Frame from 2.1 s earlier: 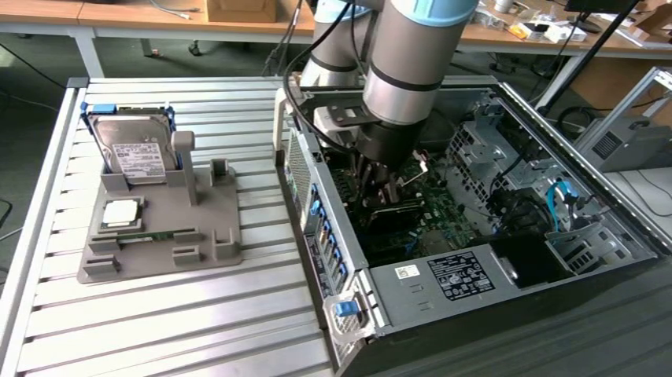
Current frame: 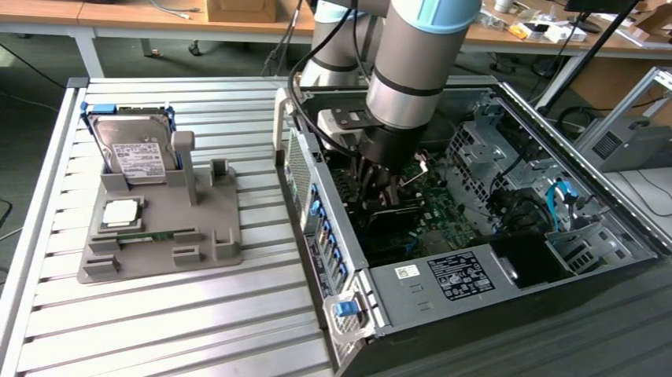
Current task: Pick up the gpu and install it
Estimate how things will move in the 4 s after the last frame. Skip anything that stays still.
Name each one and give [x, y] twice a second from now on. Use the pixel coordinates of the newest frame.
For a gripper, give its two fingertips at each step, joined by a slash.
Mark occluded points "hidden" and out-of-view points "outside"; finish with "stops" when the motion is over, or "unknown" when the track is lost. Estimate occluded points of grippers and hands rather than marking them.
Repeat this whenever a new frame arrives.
gripper: [366, 213]/[366, 214] [367, 213]/[367, 214] [369, 210]/[369, 210] [373, 200]/[373, 201] [383, 198]/[384, 198] [402, 195]/[402, 195] [417, 192]/[417, 192] [431, 189]/[431, 189] [435, 187]/[435, 187]

